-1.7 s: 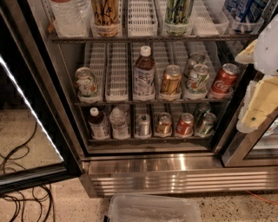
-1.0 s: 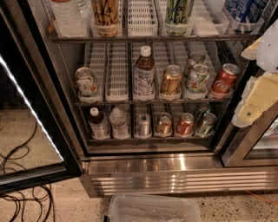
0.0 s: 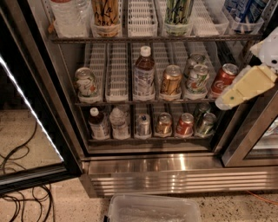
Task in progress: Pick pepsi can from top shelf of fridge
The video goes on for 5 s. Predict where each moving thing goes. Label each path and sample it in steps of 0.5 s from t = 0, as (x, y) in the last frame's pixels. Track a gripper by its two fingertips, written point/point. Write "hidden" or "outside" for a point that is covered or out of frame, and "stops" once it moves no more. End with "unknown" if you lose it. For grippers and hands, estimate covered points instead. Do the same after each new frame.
robot gripper with yellow fingers: (219, 104)/(252, 49) (216, 93)/(258, 44) (215, 83)/(262, 42) (215, 75)/(264, 41) (215, 66)/(267, 41) (211, 52)/(263, 36) (206, 45)/(259, 33) (200, 41)/(254, 29) (197, 35)/(251, 25) (199, 31)/(251, 24) (204, 30)/(255, 25)

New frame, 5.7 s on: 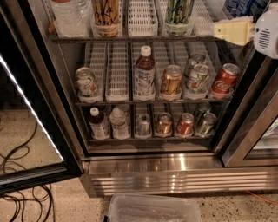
robot gripper with yellow fingers: (212, 29)/(260, 27) (215, 29)/(262, 27) (218, 29)/(264, 28) (223, 26)/(266, 26) (224, 20)/(267, 22) (227, 16)/(268, 18) (231, 13)/(271, 16) (230, 10)/(270, 14) (229, 10)/(268, 14) (227, 12)/(266, 15) (226, 12)/(264, 15)

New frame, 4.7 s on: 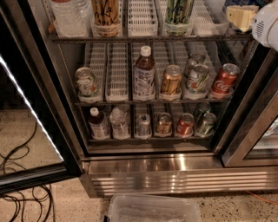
blue pepsi can: (250, 11) (250, 11) (250, 11) (250, 11) (250, 11) (249, 5) (248, 3) (246, 3) (245, 3) (234, 2) (232, 1)
robot gripper with yellow fingers: (227, 12)/(265, 15) (227, 12)/(264, 15) (228, 10)/(262, 13) (231, 9)/(260, 11) (233, 8)/(257, 10) (234, 3)/(256, 4) (234, 1)/(254, 3) (233, 1)/(253, 3) (232, 1)/(252, 3) (221, 0)/(241, 1) outside

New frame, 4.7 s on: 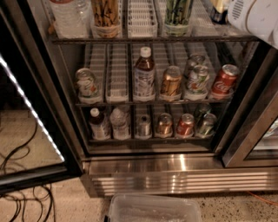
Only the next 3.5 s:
blue pepsi can: (226, 2) (235, 1) (238, 0) (235, 0) (231, 14) (216, 38) (204, 54) (189, 73)
robot gripper with yellow fingers: (213, 0)/(234, 1) outside outside outside (217, 2)/(232, 4) (201, 31)/(217, 29) (189, 48)/(205, 45) (174, 67)/(190, 63)

